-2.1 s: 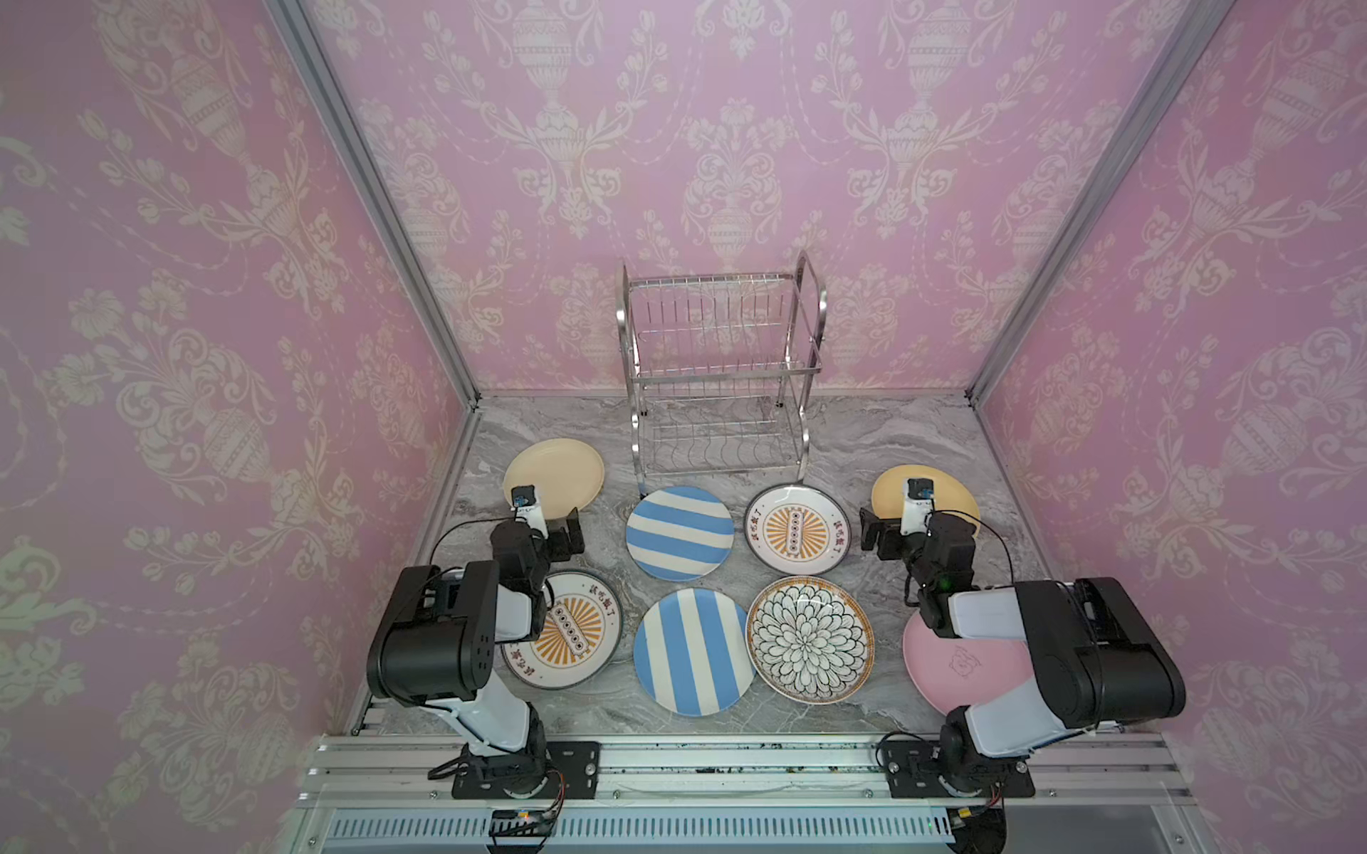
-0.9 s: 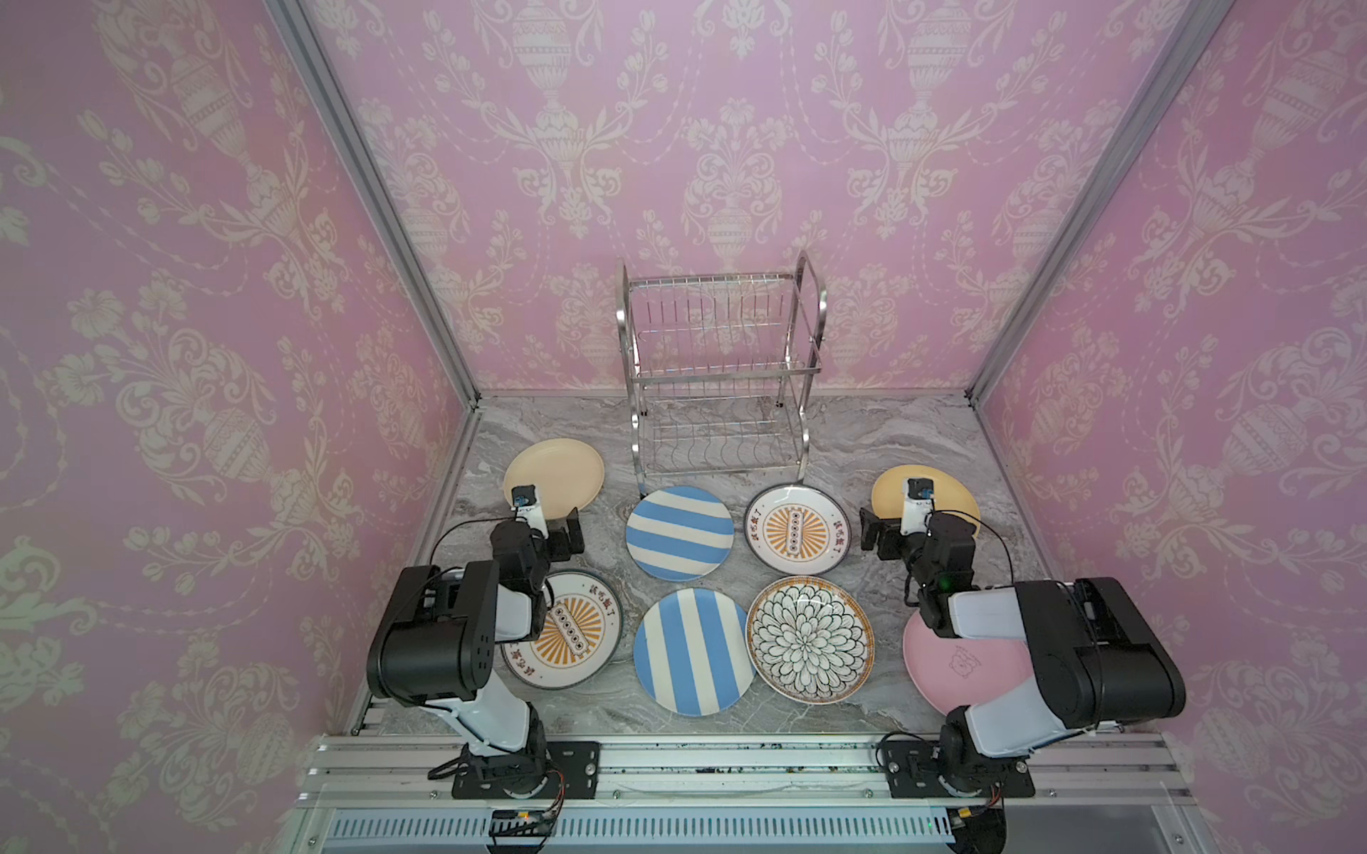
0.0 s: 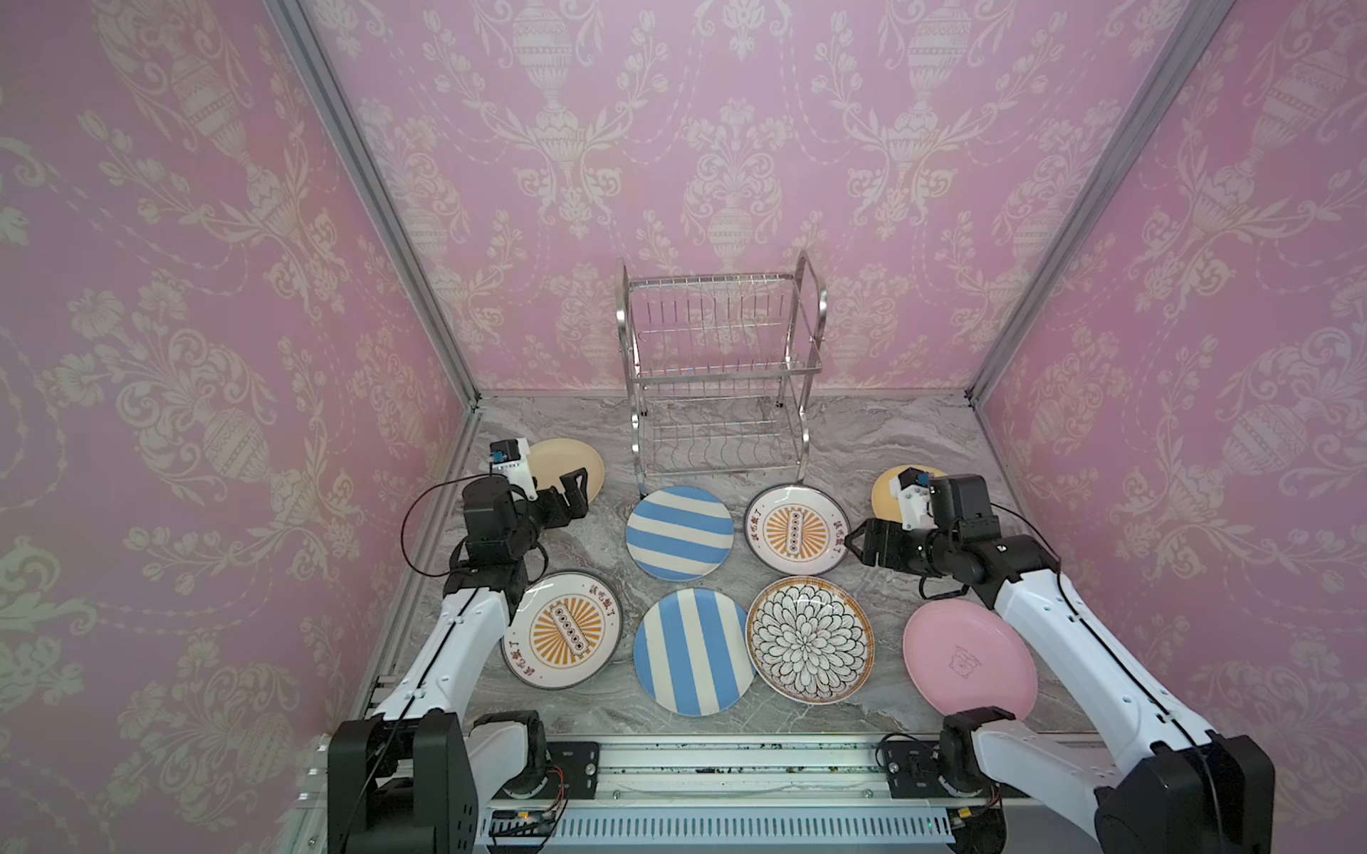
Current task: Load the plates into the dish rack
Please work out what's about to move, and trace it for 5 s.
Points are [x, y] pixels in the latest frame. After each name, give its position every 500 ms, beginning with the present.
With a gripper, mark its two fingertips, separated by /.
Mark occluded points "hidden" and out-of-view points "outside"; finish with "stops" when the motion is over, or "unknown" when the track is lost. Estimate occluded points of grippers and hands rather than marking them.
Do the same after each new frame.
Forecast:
white plate with orange sunburst: [797, 527] [797, 527] [797, 527] [797, 527] [797, 527] [799, 527] [839, 527] [865, 525] [922, 422] [902, 346] [840, 285]
robot's left gripper: [536, 481]/[585, 472] [555, 473]/[601, 469] [564, 466]/[609, 463] [565, 464]/[610, 463] [565, 464]/[610, 463] [567, 465]/[612, 465] [568, 464]/[613, 465] [569, 458]/[614, 460] [566, 423]/[614, 428] [593, 400]/[635, 412] [602, 407]/[643, 421]
robot's right gripper: [846, 540]/[882, 548] [842, 544]/[865, 555] [835, 538]/[853, 548] [832, 538]/[845, 547] [837, 542]/[842, 546] [847, 537]/[849, 539] [886, 532]/[888, 534] [914, 525]/[917, 526] [989, 418]/[993, 419] [966, 351]/[970, 352] [897, 277]/[901, 276]

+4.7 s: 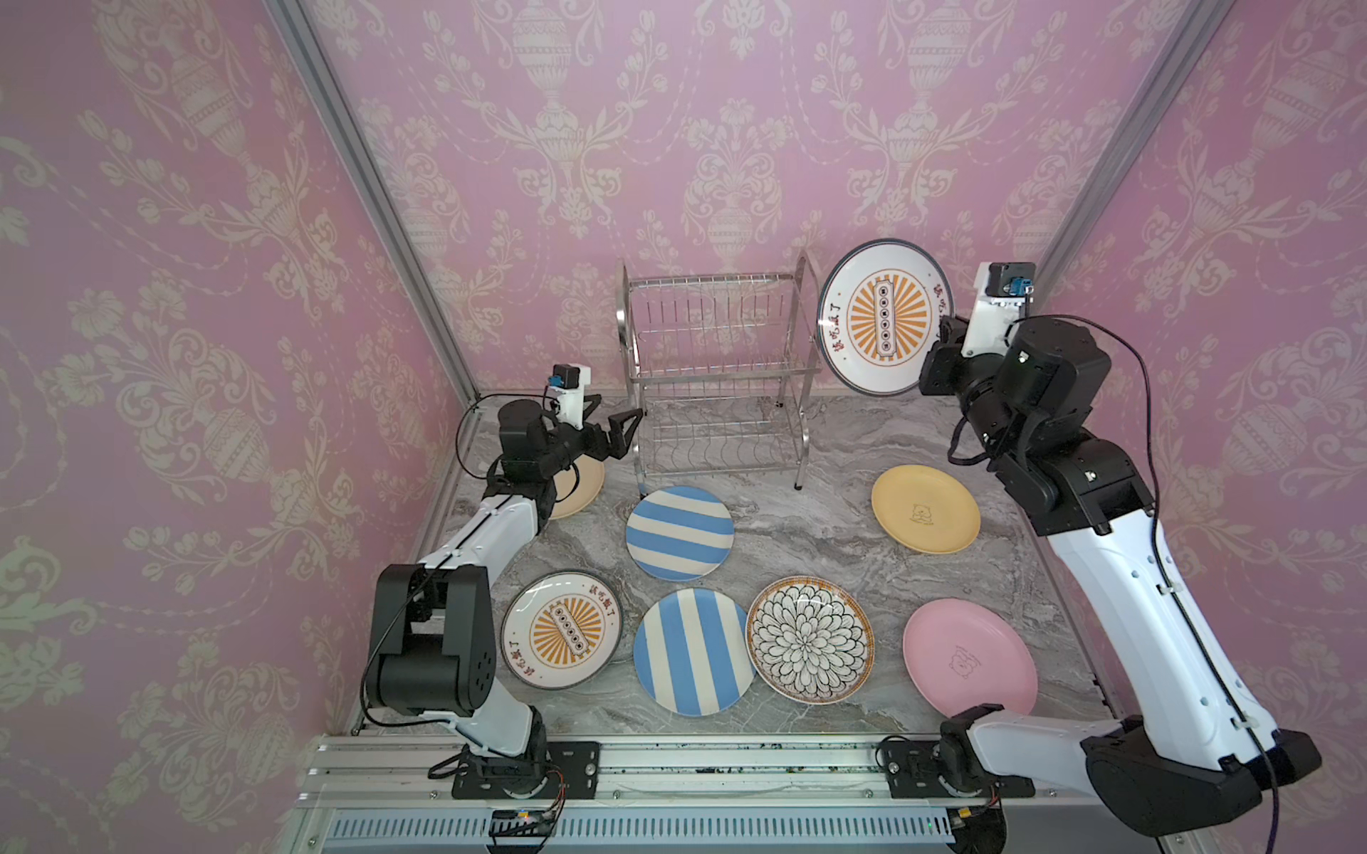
white plate with orange sunburst: [884, 316] [811, 264] [792, 256] [789, 262] [778, 280] [778, 280] [786, 273] [790, 272] [792, 273] [790, 279] [786, 284]
robot's left gripper: [599, 398]/[640, 411] [603, 414]/[643, 428] [602, 423]/[643, 439] [597, 434]/[640, 451] stops
robot's right gripper: [943, 319]/[947, 319] [863, 259]/[867, 259] [808, 253]/[811, 252] [808, 249]/[811, 248] [794, 269]/[797, 268] [795, 271]/[798, 271] [807, 261]/[810, 260] [813, 259]/[816, 258] [810, 260]/[813, 259] [807, 266]/[810, 265] [802, 272]/[806, 272]

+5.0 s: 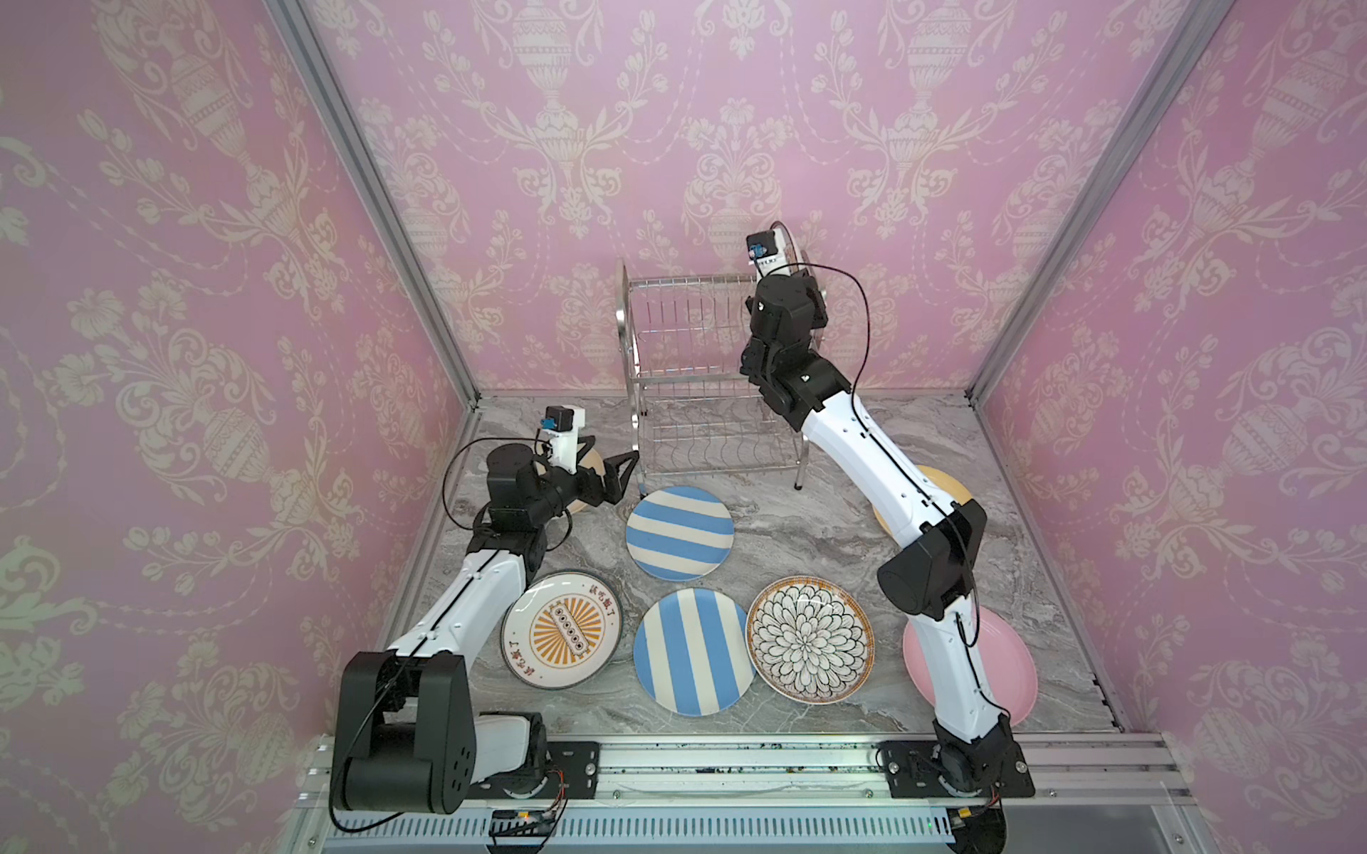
robot's right gripper: [802, 272]/[806, 272] [799, 274]/[808, 272] [796, 267]/[815, 262] [788, 267]/[820, 258] [810, 249]/[865, 236] [911, 382]/[978, 376] [891, 546]/[940, 548] [870, 589]/[912, 600] [862, 604]/[896, 616] [853, 619]/[886, 627] [852, 625]/[872, 630]

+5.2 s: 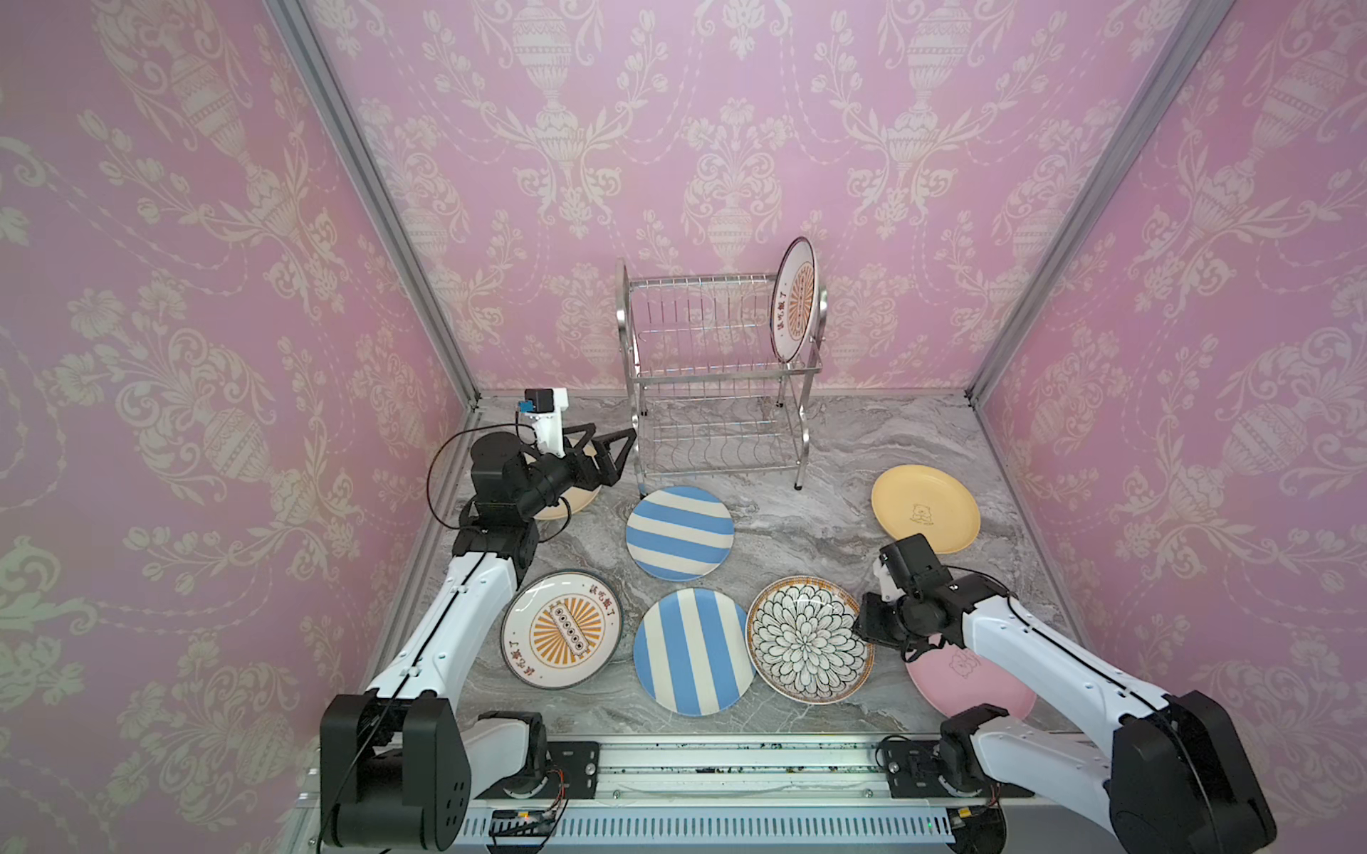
petal-patterned plate with orange rim: [810, 638] [809, 636] [812, 619] [845, 575] [865, 498] [852, 400] [803, 328] [768, 282] [759, 256] [753, 256] [752, 279]
robot's right gripper: [854, 630]/[871, 634] [853, 634]/[861, 636] [858, 625]/[863, 627] [903, 573]/[907, 573] [929, 484]/[933, 484] [930, 378]/[934, 377] [881, 297]/[885, 297] [820, 250]/[824, 249] [793, 217]/[796, 216] [771, 226]/[774, 224] [770, 243]/[772, 241]

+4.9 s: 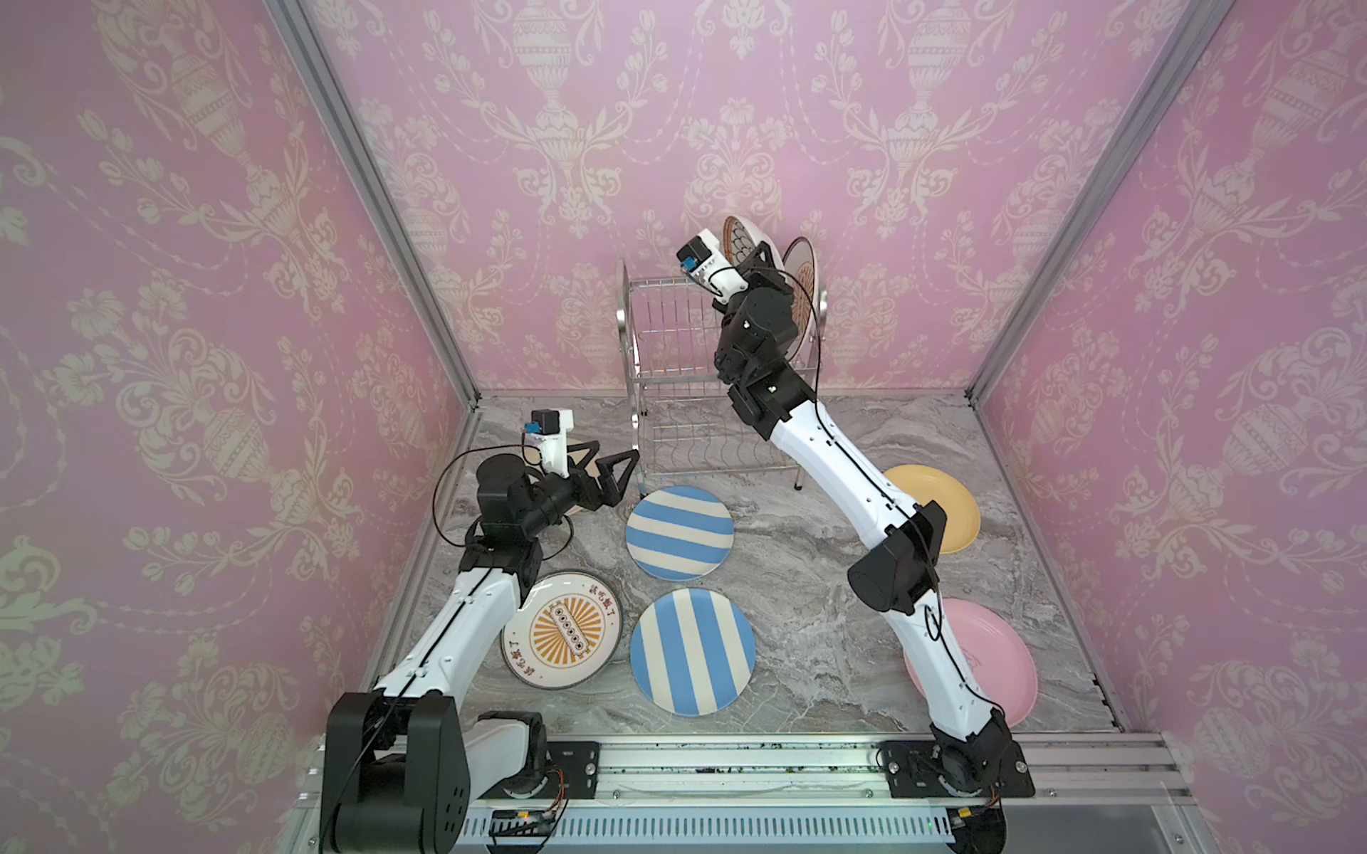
robot's right gripper: [765, 244]/[767, 242] [777, 240]/[779, 238] [780, 244]/[783, 243] [780, 246]/[783, 244] [778, 249]/[781, 247] [776, 253]/[779, 251] [770, 256]/[775, 253] [759, 260]/[783, 247] [749, 240]/[786, 220] [866, 267]/[929, 249] [904, 466]/[956, 462]

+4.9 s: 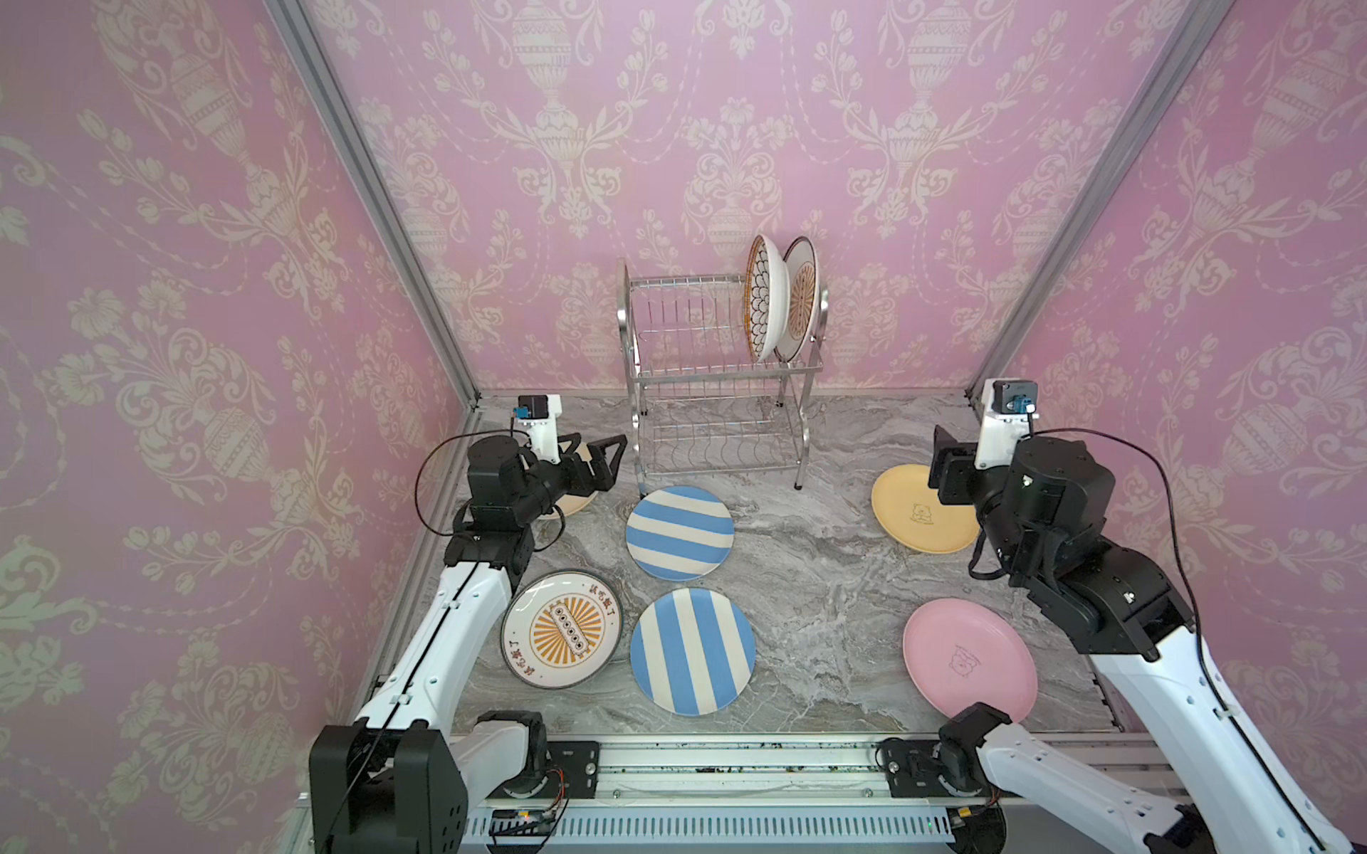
robot's left gripper: [580, 438]/[624, 440] [578, 443]/[622, 441] [580, 447]/[623, 445] [586, 447]/[628, 447] [593, 450]/[633, 452] [591, 469]/[632, 466] [606, 570]/[653, 558] [629, 641]/[678, 625] [617, 676]/[671, 659] [615, 684]/[669, 670] [633, 663]/[684, 652]
robot's right gripper: [931, 429]/[989, 427] [833, 562]/[871, 561] [763, 628]/[789, 627] [745, 653]/[766, 651] [730, 648]/[745, 647] stops

